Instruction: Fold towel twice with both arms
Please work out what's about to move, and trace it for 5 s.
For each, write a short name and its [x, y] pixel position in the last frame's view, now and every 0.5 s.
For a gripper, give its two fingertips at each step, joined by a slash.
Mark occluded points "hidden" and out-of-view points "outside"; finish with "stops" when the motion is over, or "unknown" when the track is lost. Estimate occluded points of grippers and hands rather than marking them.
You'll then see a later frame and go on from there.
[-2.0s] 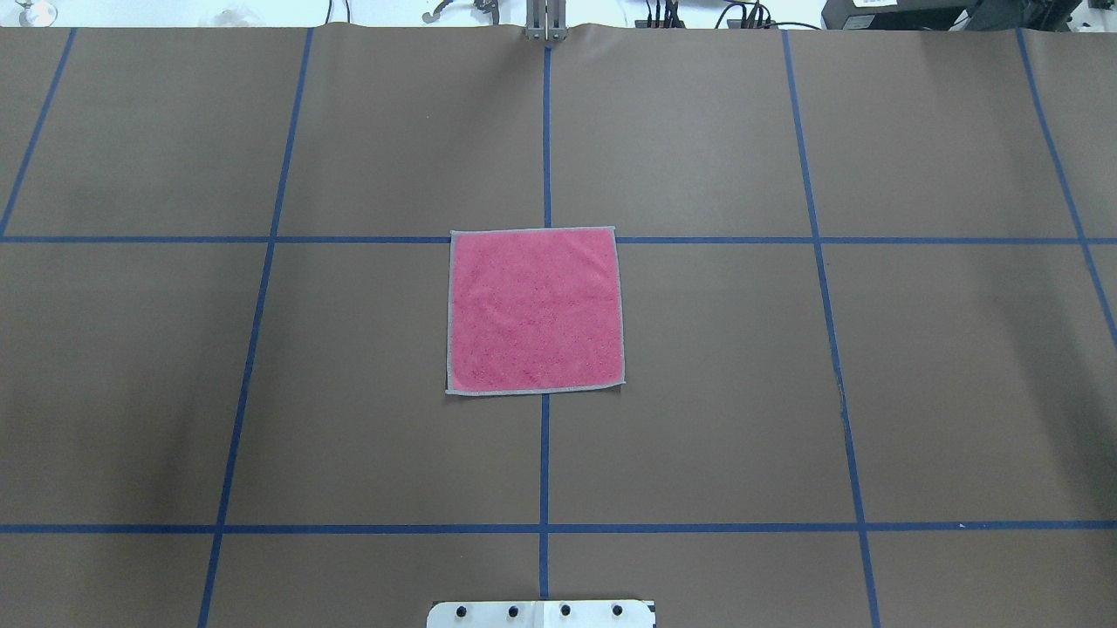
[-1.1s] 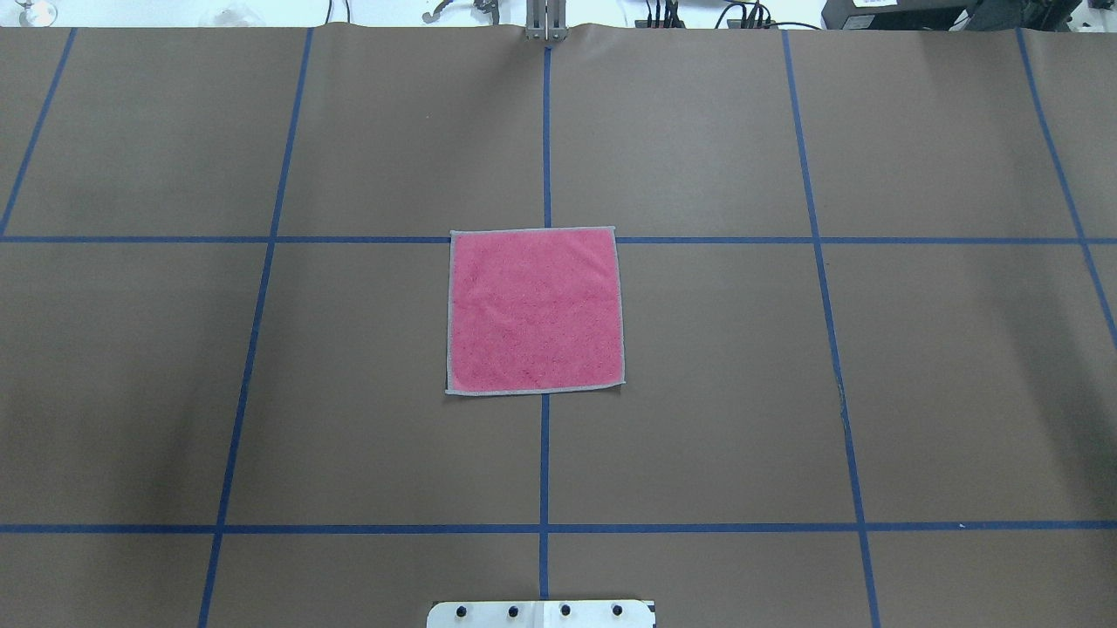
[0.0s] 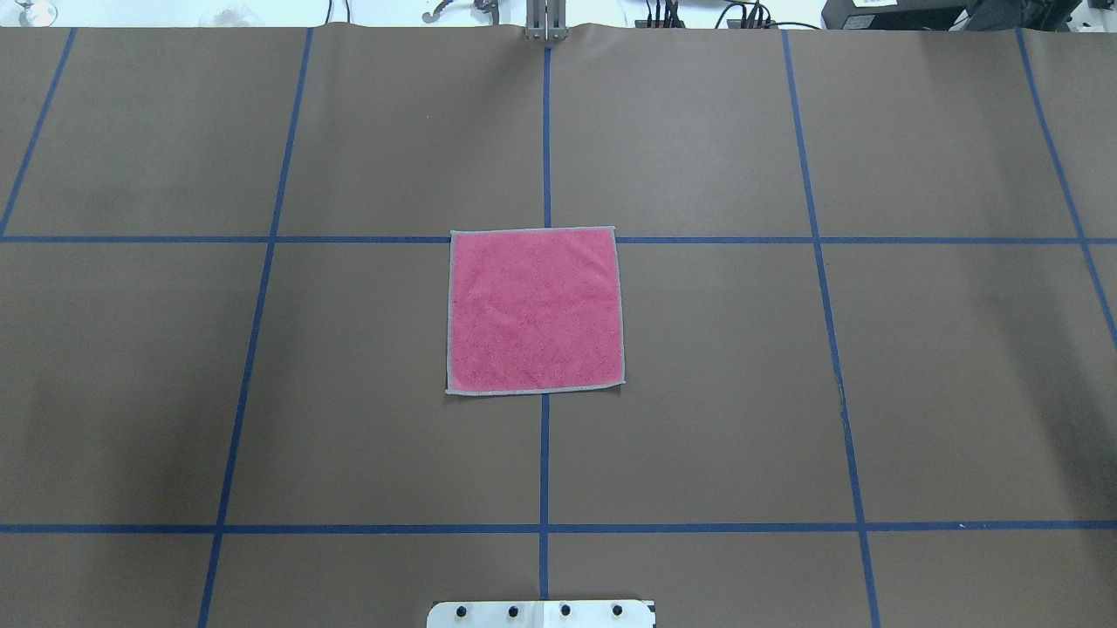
robot's left gripper: outside outside outside/[2, 201] [67, 202]/[128, 191] [122, 214]/[183, 194] [141, 223]/[203, 202] [144, 226]/[206, 203] [145, 228]/[206, 204] [144, 229]/[206, 205] [145, 229]/[207, 206] [174, 227]/[236, 201]
robot's right gripper: outside [1016, 249]/[1076, 263] [826, 247]/[883, 275] [682, 276]/[733, 316] [605, 309]/[651, 351] [590, 329]/[631, 370] [599, 345]/[634, 381] [601, 359]/[629, 389] [606, 365]/[630, 390] [617, 378]/[618, 378] [618, 377]/[618, 378]

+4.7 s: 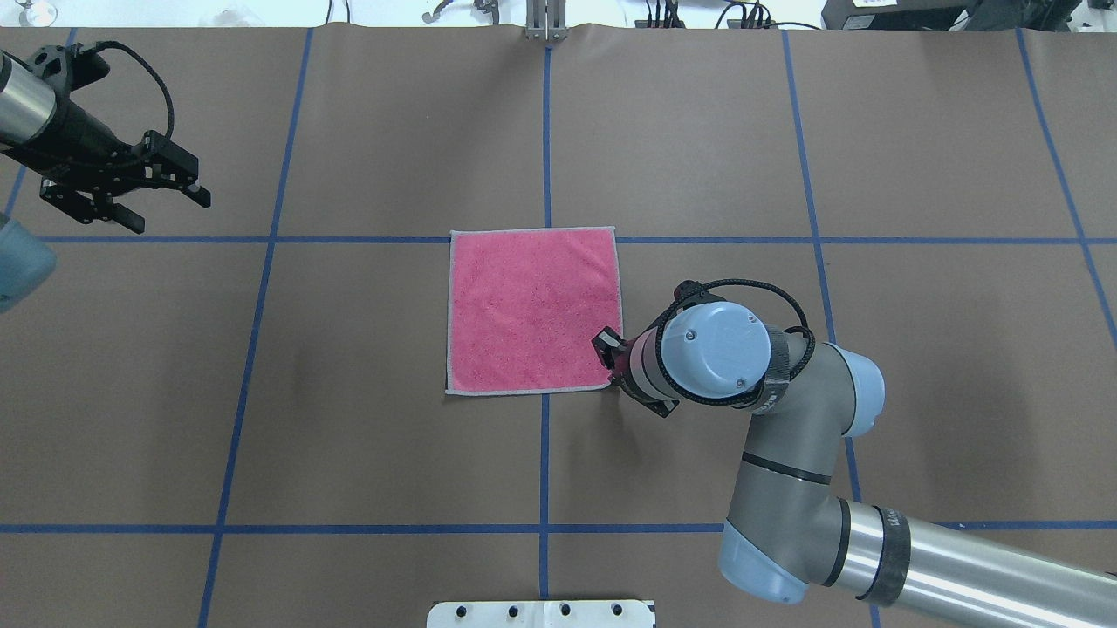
robot's left gripper: [147, 229]/[209, 205] [238, 230]/[300, 200] [362, 294]/[422, 259] [426, 373]/[480, 332] [430, 397]/[483, 356] [439, 398]/[487, 363] [448, 398]/[488, 369] [452, 401]/[484, 378] [452, 403]/[478, 384] [455, 401]/[473, 388] [463, 399]/[466, 397]

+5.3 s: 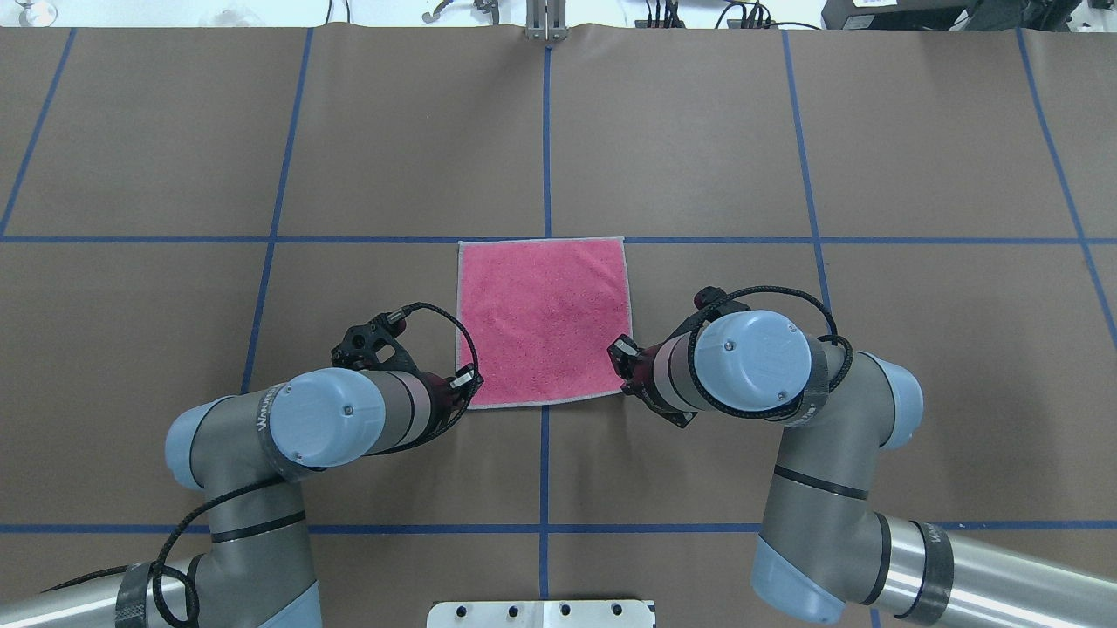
pink and grey towel: [543, 323] [548, 332] [551, 345] [553, 350] [553, 341] [551, 326] [549, 318] [547, 309] stops
robot's left gripper: [465, 401]/[465, 401] [473, 411]/[473, 410] [479, 417]/[479, 417] [482, 421]/[482, 421] [478, 390]/[478, 389] [473, 322]/[473, 322] [472, 290]/[473, 290] [462, 280]/[462, 280] [467, 269]/[467, 269] stops
robot's right gripper: [630, 387]/[630, 387] [638, 393]/[638, 393] [633, 412]/[633, 413] [634, 419]/[634, 419] [637, 396]/[637, 396] [640, 336]/[641, 336] [639, 302]/[639, 303] [633, 283]/[634, 284] [635, 279]/[635, 279] [631, 274]/[631, 274] [629, 268]/[629, 268]

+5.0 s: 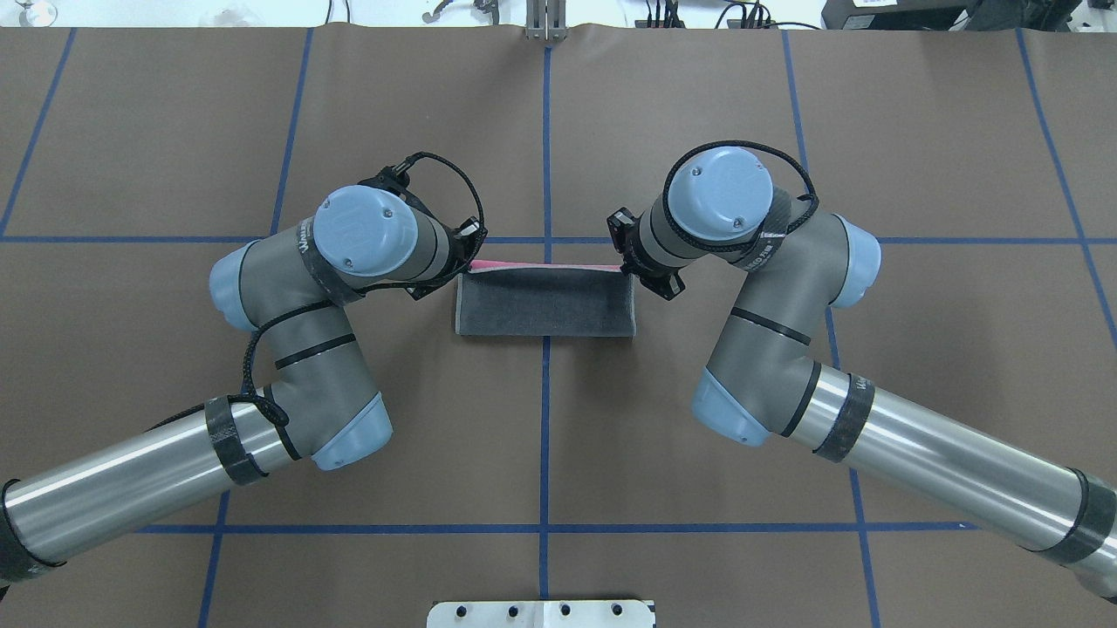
robot's left gripper: [465, 266]/[466, 266] [452, 272]/[475, 250] [439, 273]/[484, 229] [444, 285]/[488, 240] [460, 317]/[492, 281] [465, 320]/[494, 289] [471, 314]/[500, 281] stops
robot's right gripper: [630, 268]/[630, 268] [628, 261]/[633, 268] [612, 238]/[646, 282] [611, 233]/[650, 284] [614, 234]/[653, 285] [619, 236]/[657, 287] [609, 270]/[645, 322] [603, 309]/[635, 358] [607, 318]/[632, 357] [616, 330]/[623, 341] [617, 333]/[617, 334]

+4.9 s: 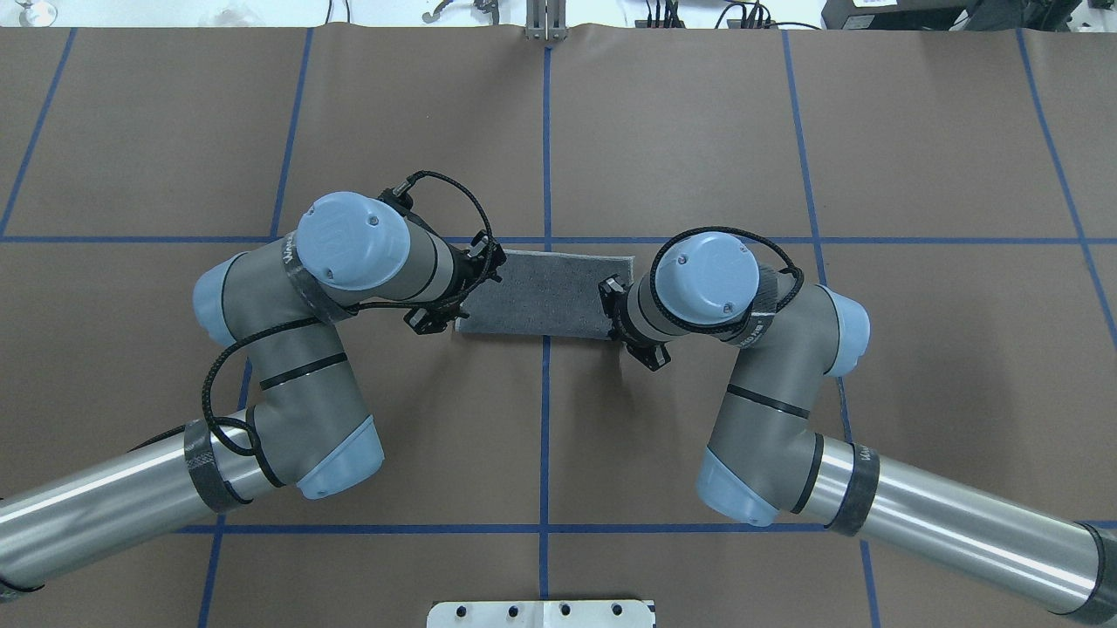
pink and grey towel: [546, 293] [554, 312] [553, 364] [552, 419] [552, 419] [552, 419] [552, 419] [552, 419] [552, 419] [543, 392] [532, 360]
robot's left gripper: [466, 311]/[497, 278] [462, 313]/[493, 279] [458, 322]/[489, 288] [458, 336]/[489, 302] [460, 374]/[492, 345] [464, 379]/[491, 354] [466, 377]/[488, 357] [470, 374]/[487, 358] [479, 365]/[479, 364] [490, 337]/[491, 337] [499, 277]/[499, 277]
robot's right gripper: [617, 334]/[618, 335] [622, 350]/[623, 351] [586, 432]/[587, 433] [554, 456]/[566, 475] [560, 388]/[598, 451] [572, 374]/[611, 440] [579, 371]/[618, 436] [579, 373]/[617, 438] [579, 372]/[618, 437] [590, 346]/[628, 413] [613, 303]/[651, 371]

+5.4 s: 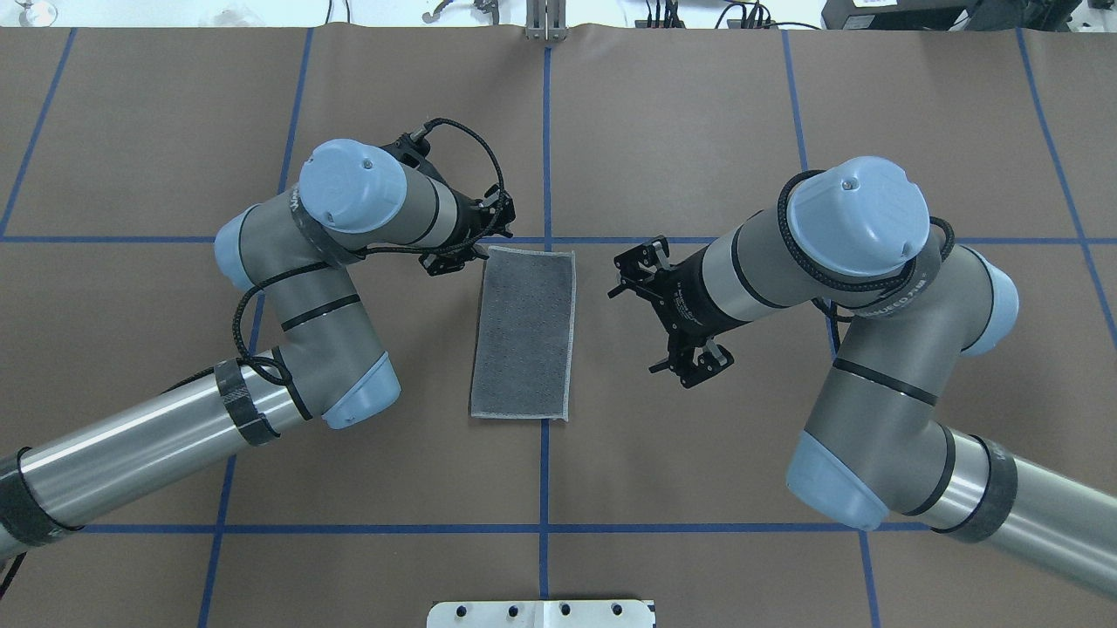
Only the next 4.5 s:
robot's left gripper: [487, 252]/[505, 236] [445, 299]/[485, 260] [453, 380]/[489, 347] [468, 425]/[501, 399] [478, 428]/[500, 411] [489, 407]/[489, 407] [491, 406]/[491, 406] [468, 418]/[497, 395] [462, 415]/[492, 391] [474, 410]/[487, 400]
robot's right gripper: [616, 297]/[654, 365] [631, 281]/[668, 348] [665, 266]/[708, 325] [668, 266]/[711, 325] [667, 266]/[711, 324] stops

